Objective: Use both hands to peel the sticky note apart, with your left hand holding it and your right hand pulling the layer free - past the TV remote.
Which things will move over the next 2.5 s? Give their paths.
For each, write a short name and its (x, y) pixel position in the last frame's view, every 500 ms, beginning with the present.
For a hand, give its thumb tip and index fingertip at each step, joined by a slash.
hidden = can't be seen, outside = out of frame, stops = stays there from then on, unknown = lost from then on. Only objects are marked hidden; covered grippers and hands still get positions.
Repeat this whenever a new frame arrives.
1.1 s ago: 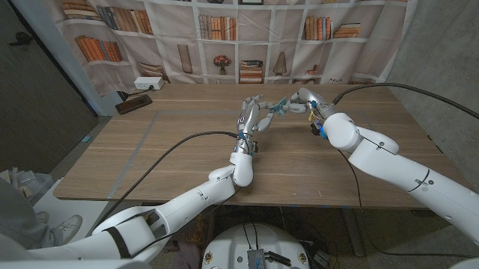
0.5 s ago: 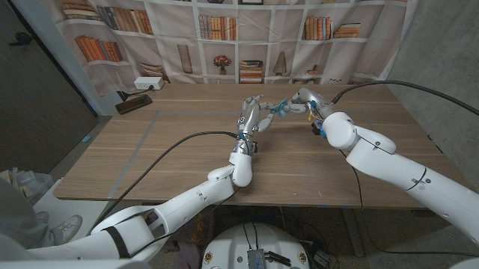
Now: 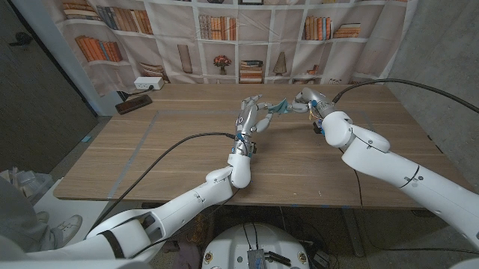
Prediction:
blue sticky note: (278, 106) (277, 104) (265, 102) (245, 96) (231, 94) (219, 93)
blue sticky note: (284, 108) (287, 106) (302, 110) (311, 102) (308, 98) (302, 96)
left robot hand: (272, 110)/(273, 107) (270, 108)/(272, 105) (260, 108)/(261, 105) (240, 104)/(241, 101) (226, 102)/(226, 99) (216, 102)/(215, 99)
right robot hand: (287, 108)/(289, 105) (291, 108)/(294, 106) (304, 104)/(306, 103) (313, 96)/(315, 96) (312, 93)/(314, 93) (308, 92)/(311, 91)

